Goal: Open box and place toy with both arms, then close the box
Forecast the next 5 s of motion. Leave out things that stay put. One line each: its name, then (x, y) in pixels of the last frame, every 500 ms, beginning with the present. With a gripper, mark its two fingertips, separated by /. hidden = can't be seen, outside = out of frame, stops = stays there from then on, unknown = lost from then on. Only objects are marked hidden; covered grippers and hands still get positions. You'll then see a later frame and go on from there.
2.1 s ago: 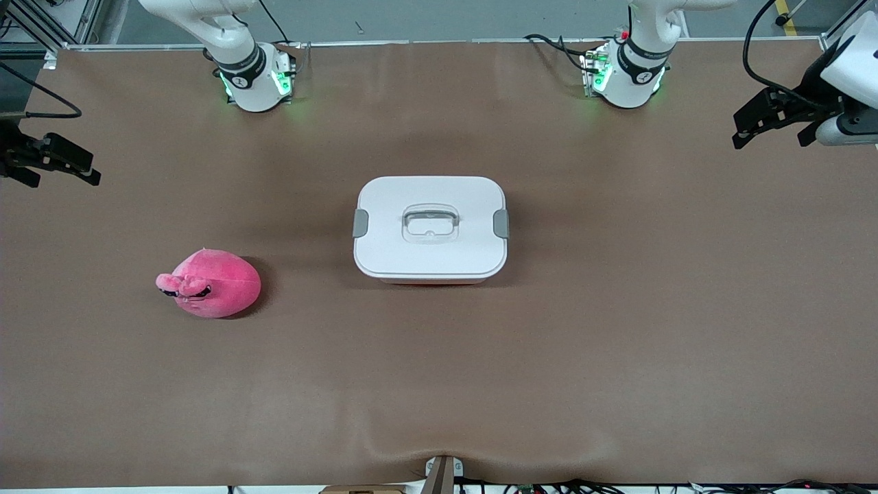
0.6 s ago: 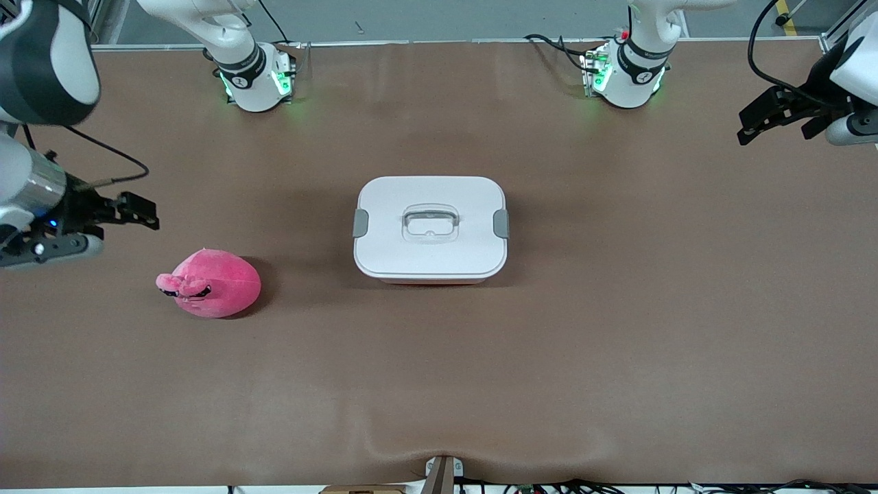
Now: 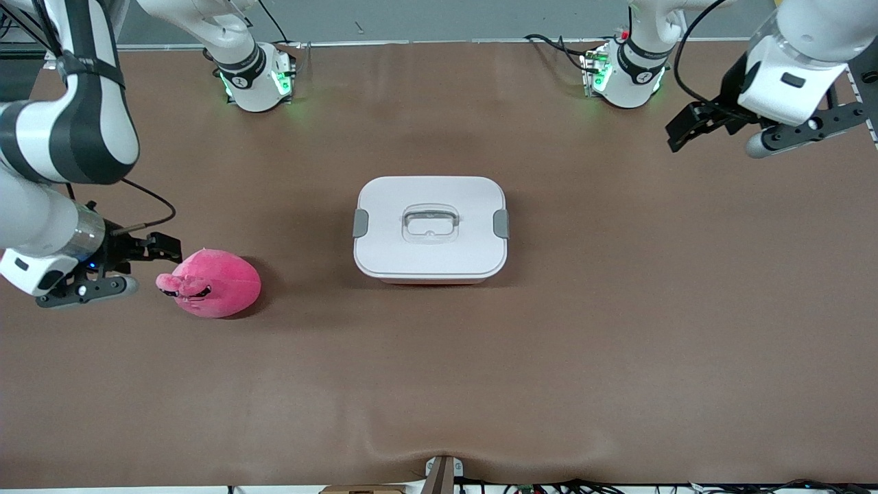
pink plush toy: (213, 283) (213, 283) (213, 283) (213, 283) (215, 285) (221, 284) (216, 277) (214, 273) (211, 264) (209, 260) (215, 252)
robot's left gripper: (674, 147)/(726, 131) (604, 158)/(649, 133) (539, 178)/(574, 146) (491, 190)/(519, 156) (457, 196)/(477, 160) (439, 203)/(450, 167) (427, 213)/(430, 179) (426, 222)/(429, 189) (428, 225)/(430, 196) (430, 225)/(431, 202) (430, 222)/(431, 207)
robot's right gripper: (130, 268)/(177, 258) (158, 284)/(198, 276) (173, 284)/(201, 278) (190, 283)/(191, 283) (187, 279)/(189, 278) (185, 270)/(186, 270) (184, 266)/(185, 266) (174, 261)/(175, 260) (165, 250)/(166, 250) (168, 241)/(169, 240) (184, 230)/(185, 229)

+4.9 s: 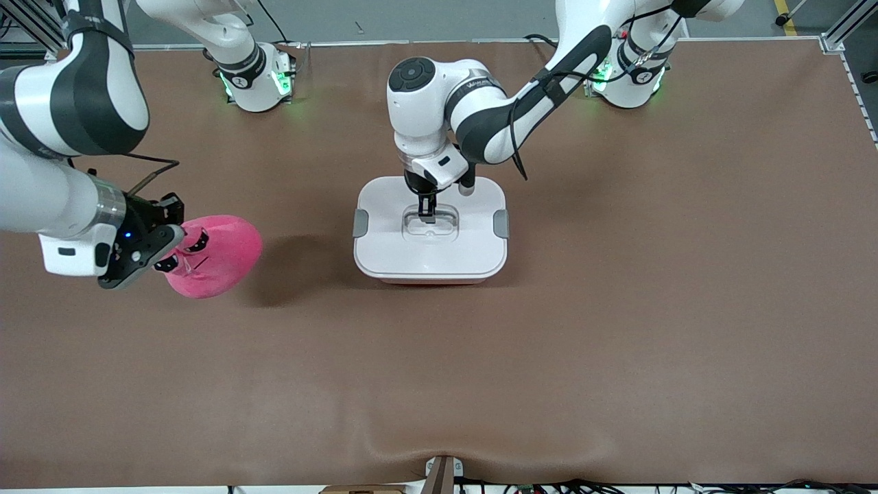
pink plush toy: (213, 255) (228, 237) (222, 241) (225, 236) (236, 226) (254, 229) (281, 234) (326, 230) (374, 214) (392, 216) (393, 219)
white lid with grey handle: (431, 226) (431, 226) (431, 226) (430, 226) (432, 226) (442, 221) (490, 222) (556, 222) (599, 219) (633, 205) (646, 192)
robot's left gripper: (430, 222)/(431, 207) (430, 219)/(430, 211) (430, 217)/(430, 215) (430, 218)/(430, 216) (430, 217)/(430, 214) (442, 211)/(442, 208) (492, 213)/(492, 210) (564, 217)/(564, 214) (611, 219)/(612, 216) (654, 207)/(657, 204) (660, 196)/(663, 193)
robot's right gripper: (180, 233)/(181, 232) (190, 221)/(191, 220) (190, 212)/(190, 211) (190, 209)/(191, 208) (201, 200)/(202, 198) (220, 203)/(220, 202) (261, 201)/(261, 199) (306, 197)/(306, 195) (360, 186)/(359, 184) (377, 185)/(376, 184) (374, 189)/(373, 188)

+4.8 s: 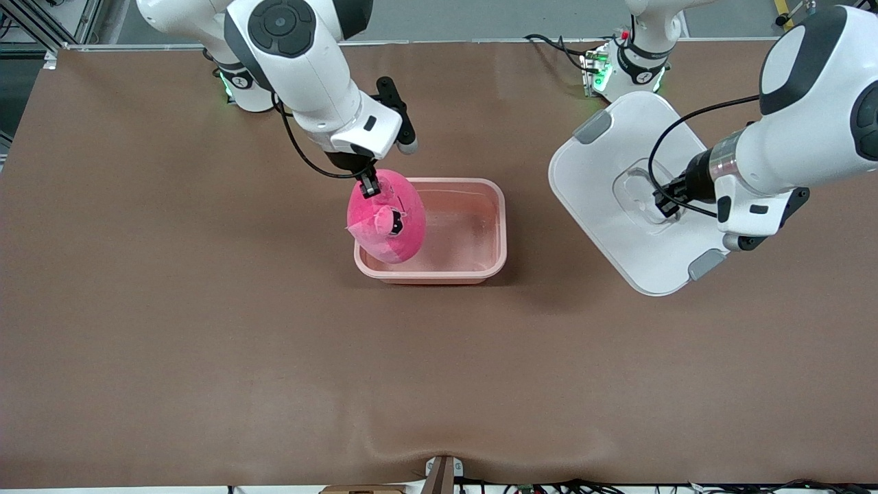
pink plush toy: (387, 217) (408, 224) (430, 231) (447, 238) (447, 240) (447, 240) (447, 240) hidden hidden hidden hidden
white lid with grey handle: (645, 193) (650, 190) (656, 186) (658, 181) (632, 175) (574, 170) (513, 186) (466, 216) (439, 221) (434, 224) (434, 225)
robot's left gripper: (658, 197)/(661, 194) (664, 193)/(667, 191) (672, 189)/(676, 187) (675, 187)/(678, 185) (654, 179)/(657, 177) (593, 173)/(596, 171) (522, 185)/(523, 182) (468, 210)/(468, 207) (439, 211)/(439, 209) (433, 213)/(433, 211) (432, 215)/(432, 212)
robot's right gripper: (375, 188)/(374, 187) (374, 194)/(373, 193) (376, 200)/(373, 194) (374, 220)/(360, 186) (299, 247)/(295, 202) (225, 250)/(245, 201) (129, 246)/(169, 203) (67, 215)/(119, 185) (51, 174)/(104, 165) (19, 170)/(75, 171) (11, 183)/(68, 185)

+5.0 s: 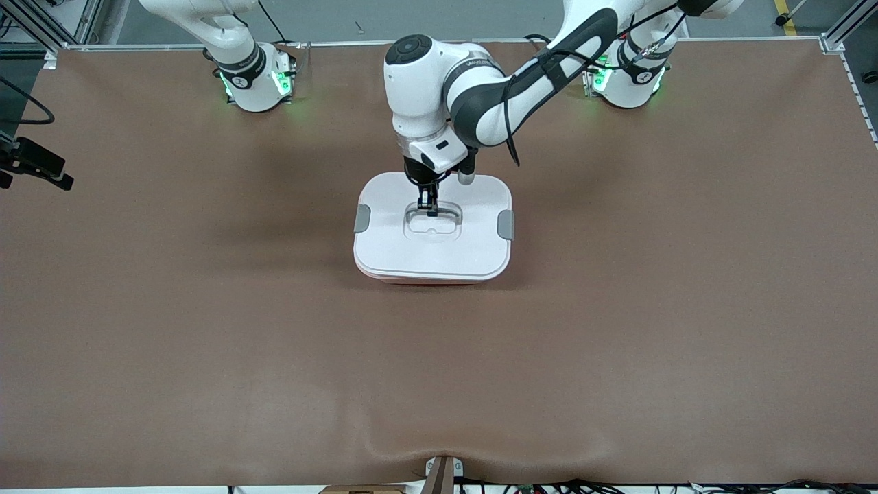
robot's right gripper: (11, 184)/(68, 185) (19, 170)/(74, 175) (24, 170)/(78, 174) (29, 169)/(83, 173) stops

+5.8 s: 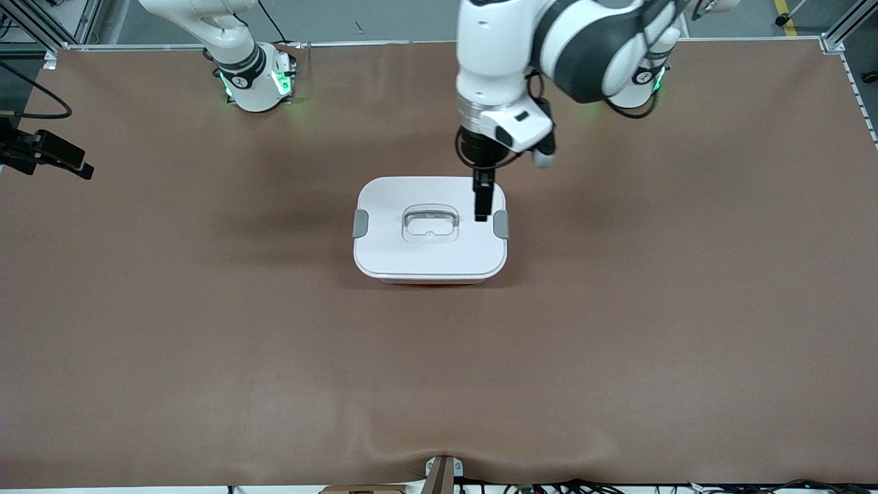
robot's left gripper: (479, 219)/(478, 182) (540, 247)/(544, 205) (606, 269)/(614, 224) (649, 263)/(674, 225) (707, 209)/(749, 181) (735, 168)/(788, 152) (749, 138)/(809, 132) (748, 138)/(809, 135) (744, 142)/(804, 140) (740, 147)/(800, 145) unknown

